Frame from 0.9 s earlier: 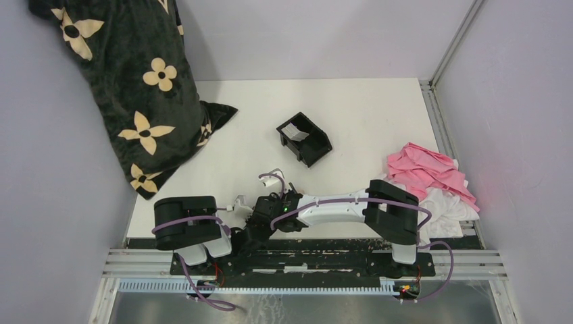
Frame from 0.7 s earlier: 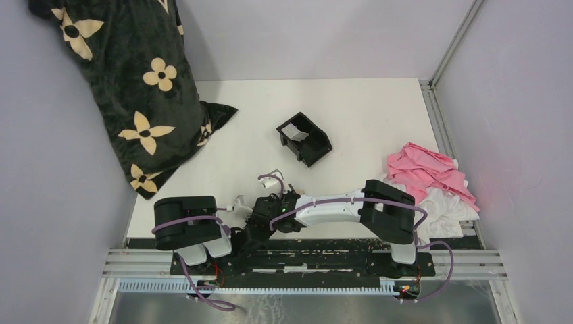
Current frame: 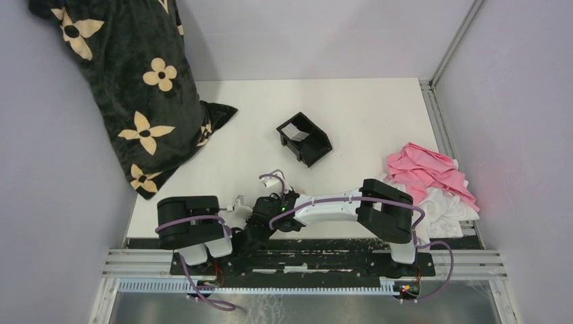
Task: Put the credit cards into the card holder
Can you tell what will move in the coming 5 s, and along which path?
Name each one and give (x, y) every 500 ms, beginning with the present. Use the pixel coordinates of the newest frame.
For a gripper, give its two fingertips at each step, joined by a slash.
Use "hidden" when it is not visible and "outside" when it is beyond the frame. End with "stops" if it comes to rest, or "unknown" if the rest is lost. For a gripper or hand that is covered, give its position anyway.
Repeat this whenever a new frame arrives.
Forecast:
robot's left gripper: (285, 211)/(285, 211) (285, 211)/(285, 211) (285, 211)/(285, 211) (285, 211)/(285, 211) (285, 211)/(285, 211) (285, 211)/(285, 211) (285, 211)/(285, 211) (285, 211)/(285, 211) (284, 211)/(284, 211) (279, 198)/(285, 195) (248, 182)/(264, 178)
robot's right gripper: (297, 201)/(299, 200) (297, 201)/(298, 200) (297, 202)/(297, 202) (296, 203)/(296, 203) (296, 203)/(296, 203) (296, 202)/(296, 202) (296, 202)/(296, 202) (296, 201)/(296, 201) (294, 201)/(303, 197) (298, 189)/(317, 183) (353, 160)/(381, 162)

